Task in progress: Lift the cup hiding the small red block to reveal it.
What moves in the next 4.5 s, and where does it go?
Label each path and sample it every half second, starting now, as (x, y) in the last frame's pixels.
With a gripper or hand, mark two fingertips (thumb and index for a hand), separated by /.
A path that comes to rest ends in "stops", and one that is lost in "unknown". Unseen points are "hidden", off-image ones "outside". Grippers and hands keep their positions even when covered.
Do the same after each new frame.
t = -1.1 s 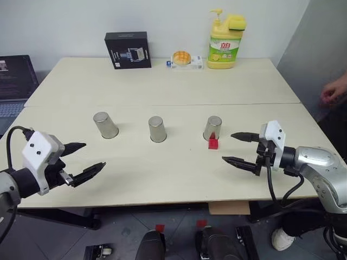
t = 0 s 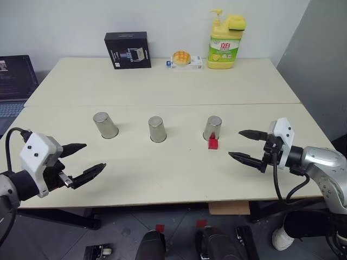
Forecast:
steel cup: (213, 128) (213, 128) (212, 127) (208, 122) (184, 124) (156, 130) (157, 130) (155, 130) (156, 128) (131, 110)
steel cup: (157, 129) (157, 129) (157, 129) (161, 131) (186, 129) (214, 124) stops
small red block: (213, 144) (213, 144) (213, 144) (213, 144) hidden hidden hidden hidden hidden (158, 133)
left gripper: (87, 145)/(106, 164) (87, 144)/(107, 163) (88, 143)/(108, 163) (91, 142)/(110, 162) (92, 141)/(111, 161) (102, 133)/(120, 151) (127, 118)/(142, 133) (147, 118)/(159, 131) (150, 119)/(161, 129) (124, 105)/(137, 113)
right gripper: (238, 133)/(228, 153) (240, 133)/(230, 153) (242, 133)/(231, 152) (242, 133)/(231, 152) (241, 133)/(231, 152) (231, 134)/(221, 154) (212, 138)/(204, 159) (212, 144)/(203, 166) stops
human hand on the left: outside outside (221, 130)/(201, 122) (214, 125)/(199, 119) (193, 123)/(177, 115) (226, 117)/(211, 110) (342, 109)/(335, 109) outside outside outside
human hand on the right: outside outside (275, 95)/(266, 89) (158, 119)/(145, 125) (182, 116)/(172, 123) (209, 103)/(196, 108) outside outside outside outside

